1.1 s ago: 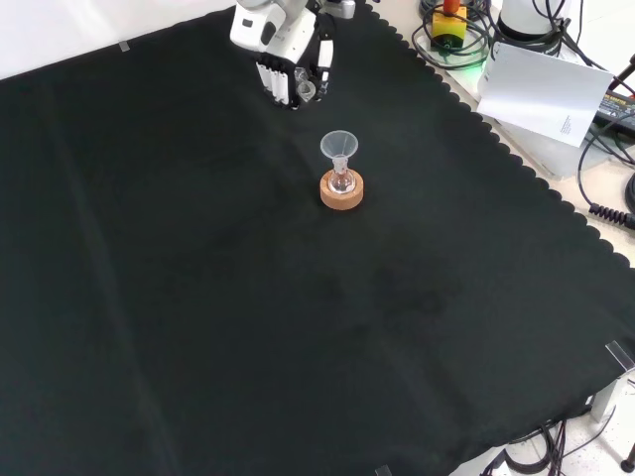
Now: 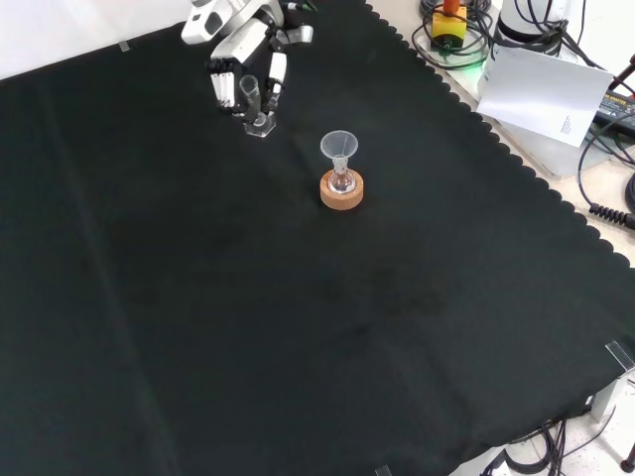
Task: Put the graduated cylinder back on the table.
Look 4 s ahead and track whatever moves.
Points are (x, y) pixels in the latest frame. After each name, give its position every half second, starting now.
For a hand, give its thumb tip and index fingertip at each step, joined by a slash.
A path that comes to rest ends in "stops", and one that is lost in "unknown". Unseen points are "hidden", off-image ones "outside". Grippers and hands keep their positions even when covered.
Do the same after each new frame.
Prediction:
clear graduated cylinder: (255, 105) (240, 127) (225, 150) (212, 169) (207, 174) (209, 175) (210, 172) (202, 166) (202, 166)
white five-fingered robot hand: (270, 111)/(243, 117) (254, 132)/(228, 137) (238, 153)/(213, 157) (224, 171)/(200, 175) (220, 178)/(197, 179) (223, 178)/(199, 179) (224, 175)/(200, 178) (218, 161)/(175, 167) (210, 138)/(151, 138)

